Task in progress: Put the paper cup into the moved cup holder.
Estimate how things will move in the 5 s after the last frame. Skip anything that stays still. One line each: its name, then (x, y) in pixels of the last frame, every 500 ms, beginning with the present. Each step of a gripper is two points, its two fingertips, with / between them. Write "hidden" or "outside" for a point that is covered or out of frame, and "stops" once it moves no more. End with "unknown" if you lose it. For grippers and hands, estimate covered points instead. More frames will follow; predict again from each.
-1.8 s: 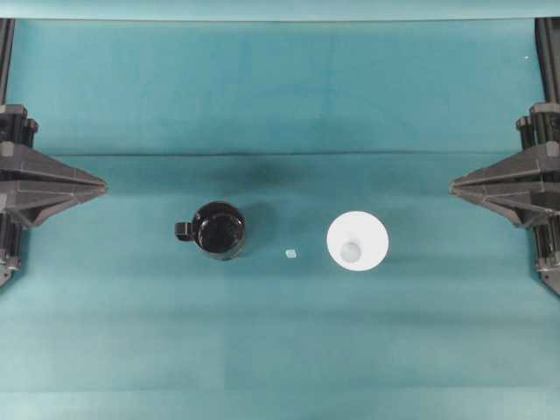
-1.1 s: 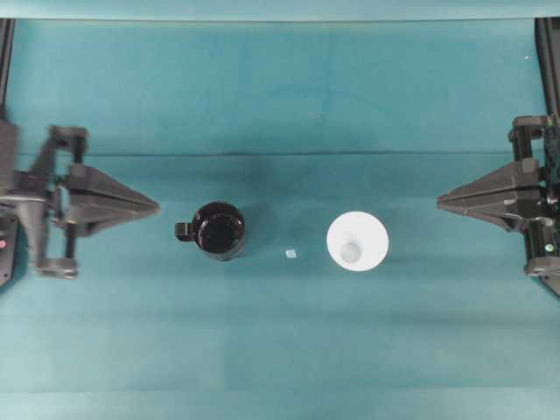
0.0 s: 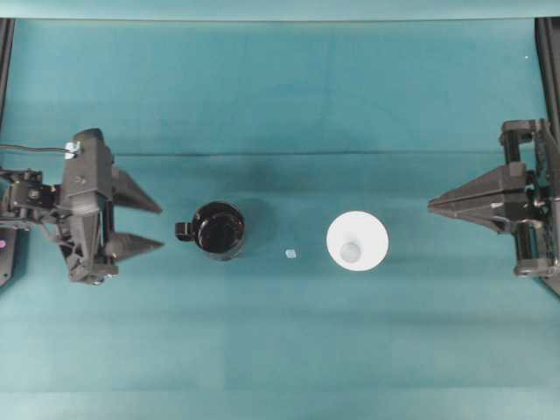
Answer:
black cup holder with handle: (217, 230) (217, 230) (217, 230) (217, 230) (221, 228) (226, 226) (253, 230) (281, 235) (288, 237) stops
robot's left gripper: (163, 209)/(165, 246) (167, 208)/(171, 255) (180, 208)/(185, 254) (188, 206)/(193, 252) (192, 215)/(194, 242) (199, 224)/(199, 236) (245, 220)/(246, 233) (266, 232)/(266, 244) (263, 235)/(263, 247) (264, 233)/(264, 247) (263, 217)/(265, 263)

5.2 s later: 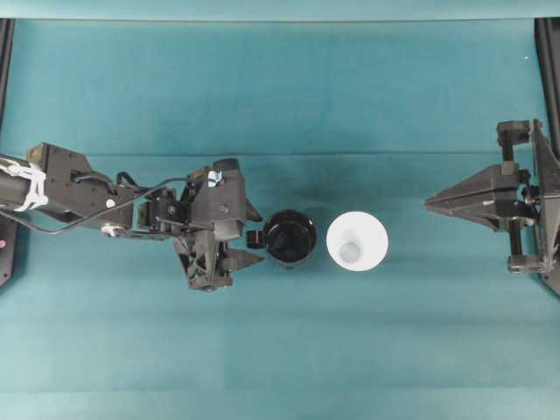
white paper cup: (357, 241) (357, 241) (357, 241) (357, 241) (357, 241) (357, 241) (357, 241) (357, 241) (357, 241) (369, 225) (315, 215)
robot's left gripper: (264, 217)/(265, 262) (243, 213)/(244, 260) (210, 206)/(210, 255) (192, 204)/(191, 254) stops
robot's right gripper: (433, 204)/(433, 202) (433, 206)/(433, 203) (434, 207)/(434, 205) (426, 209)/(426, 205) (396, 238)/(411, 184) (361, 237)/(379, 186) (355, 242)/(376, 195) (350, 235)/(370, 195) (352, 225)/(354, 222) (375, 211)/(376, 209) (319, 197)/(320, 196)

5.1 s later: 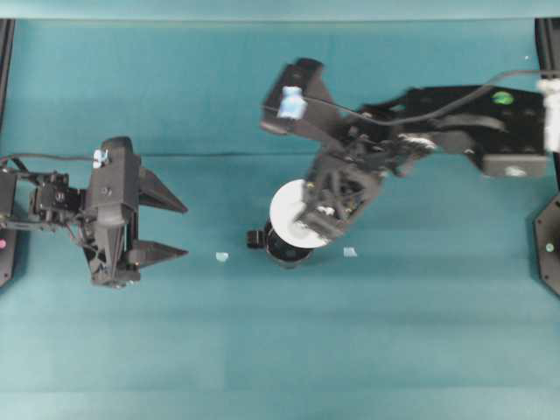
white paper cup: (304, 213) (287, 227) (287, 228) (287, 229) (288, 231) (290, 235) stops
robot's right gripper: (307, 197)/(308, 196) (288, 211)/(289, 210) (289, 213)/(289, 211) (287, 213)/(288, 211) (284, 223)/(294, 203) (281, 237)/(303, 192) (283, 240)/(304, 194) (288, 235)/(309, 187) (302, 227)/(318, 175) (320, 227)/(332, 172) (320, 228)/(332, 172)

